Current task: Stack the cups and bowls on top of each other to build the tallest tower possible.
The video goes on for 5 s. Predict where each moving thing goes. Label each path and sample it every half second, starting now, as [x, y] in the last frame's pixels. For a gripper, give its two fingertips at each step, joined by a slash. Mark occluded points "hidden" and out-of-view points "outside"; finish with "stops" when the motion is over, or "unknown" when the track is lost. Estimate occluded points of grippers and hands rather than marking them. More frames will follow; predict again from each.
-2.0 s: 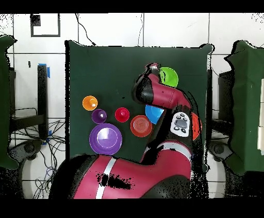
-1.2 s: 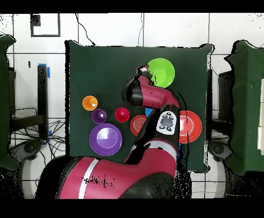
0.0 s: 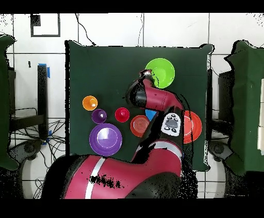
robot gripper: [139, 84]/[148, 87] [145, 88]/[154, 90] [147, 94]/[156, 96] [144, 101]/[153, 103] [141, 102]/[150, 104] [140, 102]/[149, 103] [138, 103]/[147, 104] [135, 107]/[144, 107] [133, 111]/[142, 110] [135, 114]/[144, 112] [138, 114]/[146, 111]

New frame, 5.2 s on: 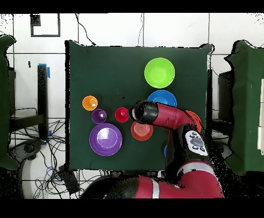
robot gripper: [139, 114]/[148, 111] [138, 114]/[147, 111] [137, 114]/[146, 111] [140, 113]/[148, 111] [142, 113]/[151, 111] [141, 119]/[150, 117] [138, 126]/[147, 125] [137, 133]/[146, 132] [139, 138]/[148, 138] [139, 142]/[148, 143] [140, 145]/[149, 146]

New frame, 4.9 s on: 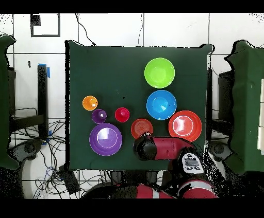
dark blue cup: hidden hidden [174, 152] [174, 152] [174, 152] [174, 152] [175, 151] [175, 151] [177, 150] [178, 148] [178, 147]
robot gripper: [139, 144]/[148, 146] [141, 147]/[150, 148] [146, 150]/[155, 153] [149, 156]/[158, 159] [148, 159]/[156, 163] [147, 161]/[156, 165] [150, 161]/[158, 165] [152, 160]/[160, 165] [155, 159]/[163, 163] [155, 158]/[163, 162] [154, 156]/[162, 160]

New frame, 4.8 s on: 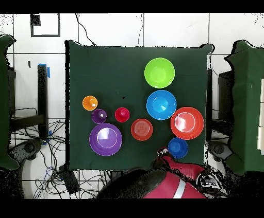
robot gripper: [154, 157]/[162, 161] [154, 155]/[162, 160] [155, 155]/[163, 159] [154, 154]/[163, 158] [154, 154]/[163, 157] [156, 156]/[164, 158] [156, 158]/[165, 160] [154, 158]/[163, 160] [154, 161]/[163, 163] [156, 165]/[165, 166] [156, 167]/[165, 168]

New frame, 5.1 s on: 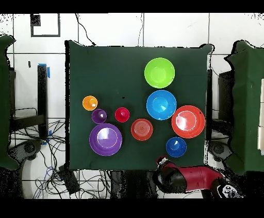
robot gripper: [156, 167]/[165, 169] [155, 167]/[164, 169] [155, 168]/[165, 169] [157, 170]/[166, 171] [159, 171]/[168, 173] [161, 171]/[170, 173] [162, 171]/[171, 173] [162, 171]/[172, 172] [163, 171]/[172, 172] [164, 171]/[173, 172] [166, 171]/[175, 173]

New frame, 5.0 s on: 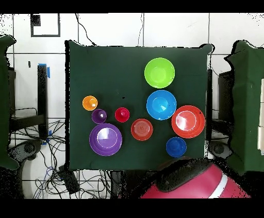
dark blue cup: [176, 147] [176, 147] [176, 147] [176, 147] [176, 147] [176, 147] [176, 147] [176, 148] [176, 152] [177, 153] [178, 154]
robot gripper: [166, 171]/[175, 173] [170, 170]/[179, 173] [174, 169]/[183, 172] [174, 165]/[182, 168] [173, 160]/[182, 163] [173, 156]/[182, 159] [172, 155]/[180, 158] [167, 156]/[176, 158] [165, 159]/[174, 161] [164, 162]/[173, 163] [166, 163]/[175, 165]

